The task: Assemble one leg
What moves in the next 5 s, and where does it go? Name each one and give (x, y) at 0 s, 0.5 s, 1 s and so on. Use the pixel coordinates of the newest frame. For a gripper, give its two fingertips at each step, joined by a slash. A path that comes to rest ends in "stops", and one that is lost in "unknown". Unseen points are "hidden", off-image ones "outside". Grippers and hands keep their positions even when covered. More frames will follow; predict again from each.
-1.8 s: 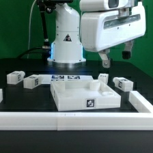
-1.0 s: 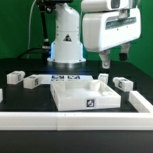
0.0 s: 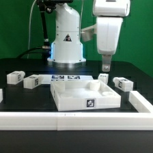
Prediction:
white square tabletop: (84, 95) (84, 95) (84, 95) (84, 95) (84, 95) (84, 95) (85, 95) (85, 95) (87, 96) (97, 100) (106, 104)
gripper: (106, 70)/(107, 65) (100, 71)/(96, 65) (97, 73)/(92, 67) (86, 80)/(81, 72) (83, 83)/(78, 76) (77, 89)/(72, 82) (75, 87)/(73, 85) (74, 86)/(74, 85) (75, 86)/(74, 85) (86, 90)/(86, 90) (97, 94)/(96, 93)

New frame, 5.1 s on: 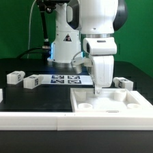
gripper: (97, 94)/(97, 93) (97, 95)/(97, 94) (99, 98)/(95, 91) (102, 93)/(98, 86) (112, 77)/(109, 72) (106, 79)/(110, 74) (113, 79)/(127, 75) (117, 77)/(136, 75) (119, 77)/(138, 75) (122, 79)/(140, 77) (120, 82)/(138, 80)

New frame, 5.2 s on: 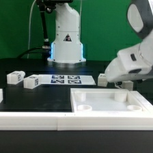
white table leg with tags: (124, 84) (125, 84) (126, 84) (127, 72) (130, 55) (130, 56) (129, 55) (131, 66) (131, 72) (133, 77) (136, 81)
gripper: (119, 84)/(137, 82) (120, 87)/(137, 84) (125, 86)/(132, 85) (125, 70)/(133, 69) (126, 56)/(135, 55) (127, 56)/(137, 54) (125, 52)/(135, 51) (127, 63)/(138, 61) (127, 64)/(138, 63) (128, 69)/(140, 68) (128, 78)/(140, 77)

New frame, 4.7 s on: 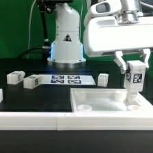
white table leg with tags: (135, 79) (136, 83) (138, 87) (138, 90) (137, 91) stops
gripper: (128, 72)/(140, 71) (129, 80)/(141, 78) (133, 82)/(145, 80) (132, 83)/(144, 82) (124, 84)/(151, 81) (124, 84)/(151, 81) (120, 75)/(147, 73) (121, 82)/(148, 78) (124, 86)/(151, 80) (129, 85)/(146, 81) (129, 85)/(141, 82)

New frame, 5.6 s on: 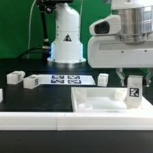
white table leg with tags: (135, 93) (137, 94) (137, 94) (137, 94) (137, 94) (137, 94) (136, 94) (136, 94) (135, 95) (135, 95) (137, 95)
gripper: (128, 85)/(142, 85) (133, 85)/(144, 88) (127, 84)/(152, 89) (128, 86)/outside (122, 87)/(148, 82) (122, 88)/(146, 82) (129, 87)/(139, 84) (128, 86)/(141, 85) (129, 86)/(142, 87) (131, 85)/(142, 88) (131, 85)/(143, 89)

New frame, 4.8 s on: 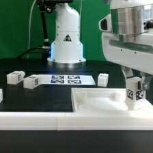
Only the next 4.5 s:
gripper: (132, 85)/(141, 88) (127, 83)/(150, 89) (125, 83)/outside (125, 86)/outside (118, 90)/(144, 86) (125, 89)/(138, 87) (123, 90)/(136, 88) (127, 89)/(141, 89) (129, 88)/(140, 90) (130, 88)/(139, 90)

